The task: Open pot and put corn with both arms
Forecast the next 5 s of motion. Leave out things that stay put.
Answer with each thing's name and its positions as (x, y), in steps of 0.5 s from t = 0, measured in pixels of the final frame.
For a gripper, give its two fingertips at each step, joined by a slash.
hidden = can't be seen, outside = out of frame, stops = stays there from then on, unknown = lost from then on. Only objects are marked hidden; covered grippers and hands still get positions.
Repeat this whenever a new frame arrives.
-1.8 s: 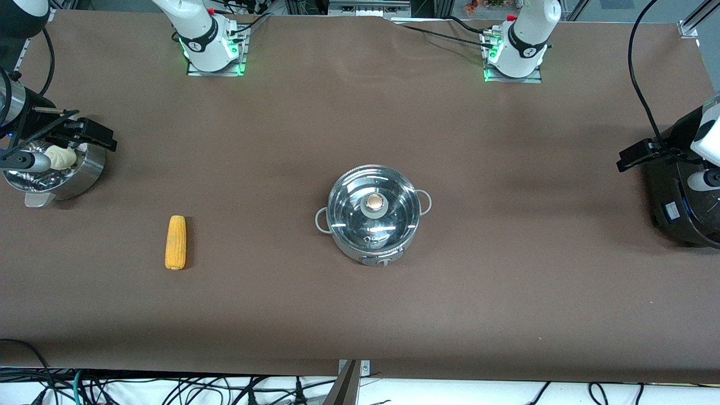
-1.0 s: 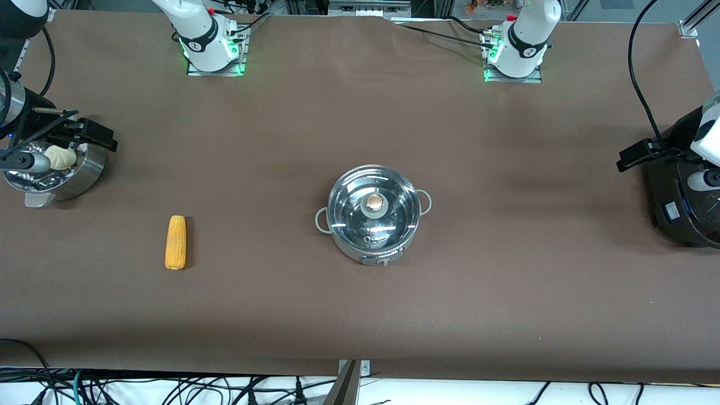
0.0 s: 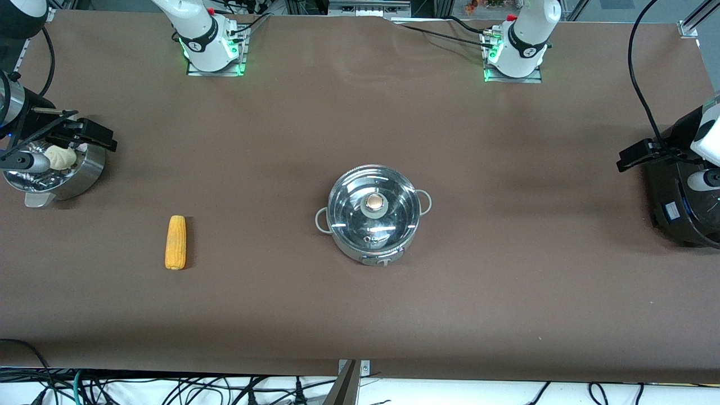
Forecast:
robot's left gripper: (620, 167)/(664, 161) (628, 167)/(671, 160) (627, 167)/(671, 160) (622, 167)/(664, 161) (603, 170)/(646, 166) (517, 169)/(557, 165) (415, 195)/(451, 184) (368, 208)/(401, 199) (361, 206)/(393, 198) (363, 207)/(387, 200) (365, 207)/(382, 202)
robot's right gripper: (69, 144)/(113, 147) (69, 144)/(112, 147) (69, 144)/(112, 147) (70, 146)/(113, 149) (66, 159)/(110, 161) (93, 190)/(134, 191) (137, 231)/(170, 232) (149, 252)/(179, 252) (157, 260)/(187, 260) (163, 261)/(190, 262) (172, 262)/(186, 262)

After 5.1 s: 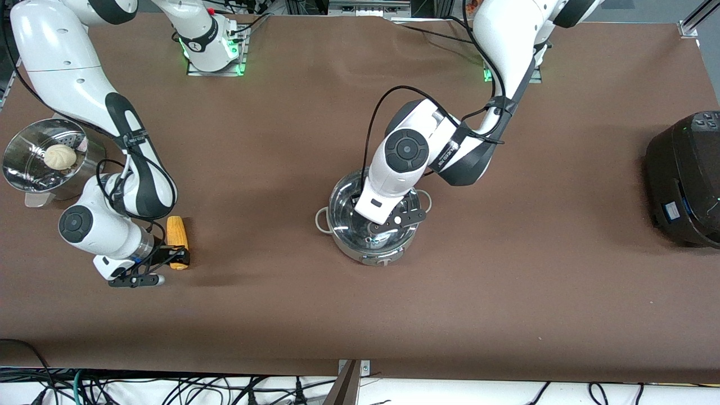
yellow corn cob: (178, 242) (170, 238) (149, 224) (173, 206) (239, 187) (322, 188) (360, 201) (366, 210) (365, 215) (364, 220) (363, 222)
glass pot lid with knob: (374, 208) (380, 208) (432, 208) (510, 214) (564, 220) (555, 225) (543, 227) stops
robot's left gripper: (365, 207)/(382, 202) (369, 203)/(386, 199) (414, 201)/(434, 196) (516, 210)/(538, 210) (566, 214)/(586, 215) (553, 221)/(570, 222) (542, 221)/(558, 223) (537, 221)/(567, 223) (576, 210)/(613, 212) (628, 183)/(673, 183) (639, 157)/(687, 159)
robot's right gripper: (171, 262)/(186, 262) (164, 259)/(179, 258) (147, 248)/(160, 247) (154, 232)/(167, 230) (239, 211)/(253, 211) (325, 207)/(338, 208) (362, 221)/(374, 221) (365, 230)/(377, 230) (356, 231)/(383, 231) (341, 222)/(376, 223) (234, 219)/(275, 220)

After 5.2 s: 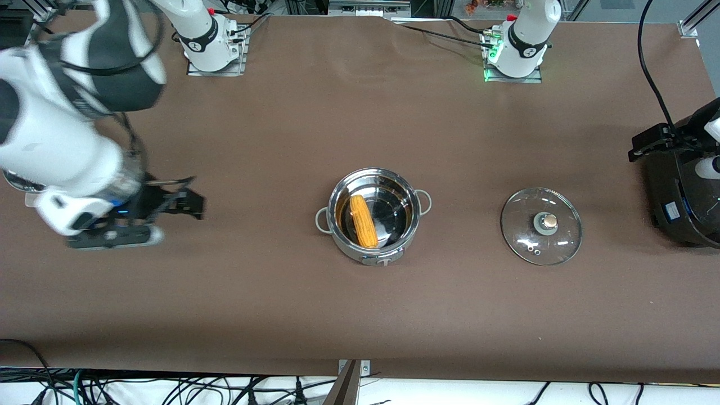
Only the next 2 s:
robot's left gripper: (631, 157)/(679, 159) (620, 147)/(666, 149) (623, 148)/(670, 150) stops
robot's right gripper: (159, 219)/(203, 215) (76, 213)/(120, 217) (38, 175)/(85, 182) (45, 145)/(90, 153) (62, 148)/(105, 153)

